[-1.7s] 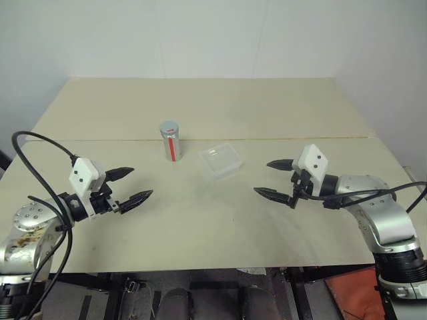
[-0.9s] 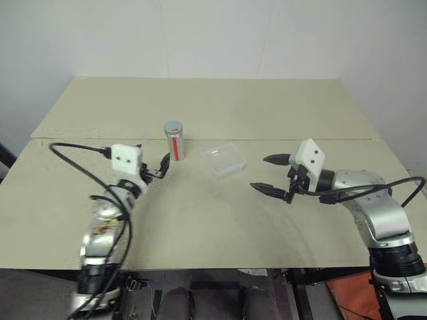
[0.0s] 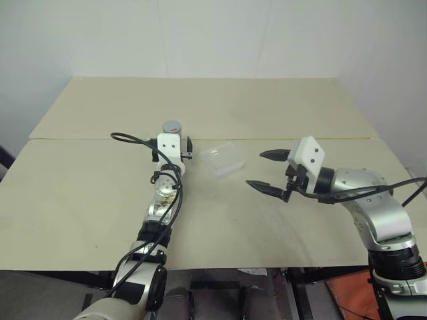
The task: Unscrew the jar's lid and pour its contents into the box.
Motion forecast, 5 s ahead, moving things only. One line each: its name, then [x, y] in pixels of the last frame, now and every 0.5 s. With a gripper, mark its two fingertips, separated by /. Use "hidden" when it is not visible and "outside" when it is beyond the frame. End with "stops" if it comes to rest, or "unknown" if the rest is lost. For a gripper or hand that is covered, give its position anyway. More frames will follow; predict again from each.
silver jar with red stripe: [174, 143] [176, 142] [178, 141] [177, 139] [171, 141] [176, 165] [187, 172] [187, 174] [187, 180] [178, 178] [173, 166]
grey lid with red mark: [173, 127] [175, 127] [177, 126] [175, 124] [168, 125] [174, 145] [186, 154] [185, 154] [183, 160] [175, 158] [168, 146]
left gripper: [155, 137]/[189, 136] [161, 137]/[188, 136] [167, 136]/[188, 136] [167, 134]/[185, 135] [165, 135]/[181, 140] [179, 155]/[187, 168] [190, 161]/[196, 177] [190, 163]/[197, 180] [191, 169]/[196, 187] [184, 166]/[188, 187] [178, 156]/[184, 172]
right gripper: [259, 155]/[246, 181] [259, 156]/[245, 183] [259, 158]/[245, 185] [254, 154]/[239, 181] [234, 140]/[219, 170] [194, 132]/[180, 163] [176, 134]/[161, 159] [171, 139]/[162, 160] [164, 145]/[163, 170] [160, 143]/[167, 170] [183, 117]/[172, 148]

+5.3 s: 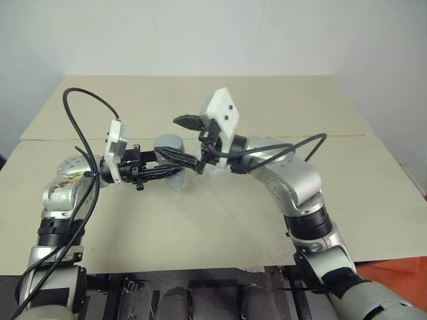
silver jar with red stripe: [173, 165] [172, 165] [171, 169] [165, 173] [168, 165] stops
grey lid with red mark: [169, 145] [168, 145] [167, 149] [161, 154] [163, 146] [168, 147] [168, 148] [165, 147] [162, 146] [162, 147] [165, 148]
left gripper: [177, 155]/[183, 169] [176, 155]/[183, 169] [176, 159]/[181, 175] [171, 162]/[175, 180] [174, 156]/[179, 172] [176, 156]/[182, 172] [176, 158]/[182, 173] stops
right gripper: [173, 121]/[154, 149] [165, 125]/[145, 152] [164, 131]/[149, 159] [201, 121]/[186, 144] [197, 123]/[185, 153] [172, 125]/[159, 156] [160, 125]/[145, 155] [171, 127]/[157, 156] [188, 128]/[176, 156] [194, 128]/[181, 154] [176, 130]/[162, 158]

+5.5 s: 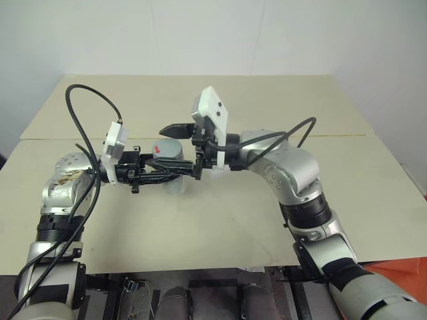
silver jar with red stripe: [171, 169] [171, 172] [171, 172] [171, 172] [171, 174] [171, 185] [171, 196] [164, 171] [162, 158] [165, 150] [184, 121]
grey lid with red mark: [167, 149] [167, 152] [167, 152] [167, 152] [169, 150] [177, 139] [185, 128] [223, 130] [251, 140] [264, 160] [270, 167]
left gripper: [175, 159]/[181, 175] [175, 162]/[181, 178] [175, 162]/[181, 179] [175, 162]/[181, 179] [175, 164]/[181, 181] [175, 175]/[180, 192] [175, 187]/[179, 203] [169, 162]/[174, 178] [166, 148]/[174, 165] [168, 141]/[176, 158] [184, 115]/[196, 126]
right gripper: [159, 132]/[144, 162] [155, 131]/[141, 161] [155, 132]/[141, 161] [158, 134]/[145, 163] [161, 135]/[149, 159] [167, 124]/[158, 149] [173, 113]/[167, 139] [217, 118]/[206, 135] [249, 131]/[236, 143] [264, 151]/[250, 164] [262, 140]/[250, 159]

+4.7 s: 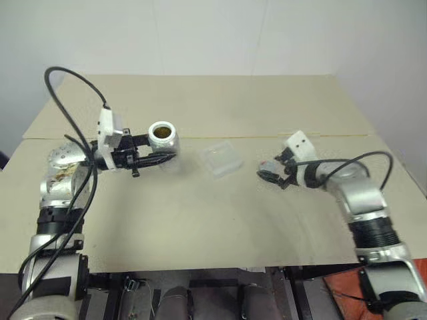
silver jar with red stripe: [165, 147] [194, 112] [209, 109] [213, 108] [196, 116] [166, 133] [193, 126] [221, 119] [226, 113] [189, 111] [177, 112]
left gripper: [169, 139]/[177, 155] [195, 109]/[206, 113] [210, 110]/[222, 108] [214, 111]/[226, 108] [193, 116]/[207, 114] [157, 129]/[175, 129] [189, 124]/[204, 124] [221, 121]/[232, 119] [227, 117]/[238, 114] [184, 110]/[200, 111] [171, 111]/[188, 112]
right gripper: [270, 159]/[256, 173] [258, 137]/[248, 158] [253, 132]/[243, 152] [254, 130]/[242, 150] [257, 134]/[244, 153] [260, 140]/[247, 159] [259, 134]/[246, 152] [261, 127]/[247, 143] [260, 125]/[245, 141] [262, 129]/[247, 145] [264, 132]/[250, 148]

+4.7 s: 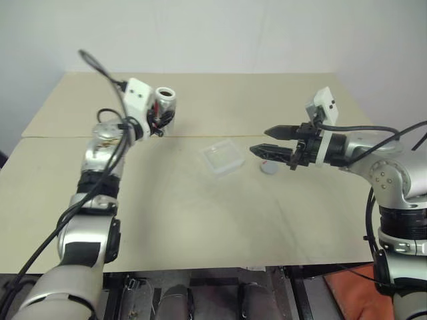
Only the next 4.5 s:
silver jar with red stripe: [165, 111] [186, 113] [206, 115] [224, 116] [223, 114] [185, 103] [164, 133] [164, 144] stops
left gripper: [156, 109]/[175, 111] [180, 112]/[196, 113] [204, 116]/[218, 115] [225, 120]/[236, 117] [224, 118]/[235, 115] [178, 104]/[193, 108] [154, 129]/[173, 131] [150, 138]/[177, 141] [150, 161]/[172, 173] [127, 151]/[144, 176]
right gripper: [264, 132]/[250, 148] [264, 132]/[250, 148] [265, 132]/[250, 148] [266, 131]/[250, 147] [266, 130]/[248, 146] [263, 127]/[248, 143] [263, 127]/[249, 144] [262, 128]/[249, 146] [260, 133]/[248, 152] [267, 144]/[255, 164]

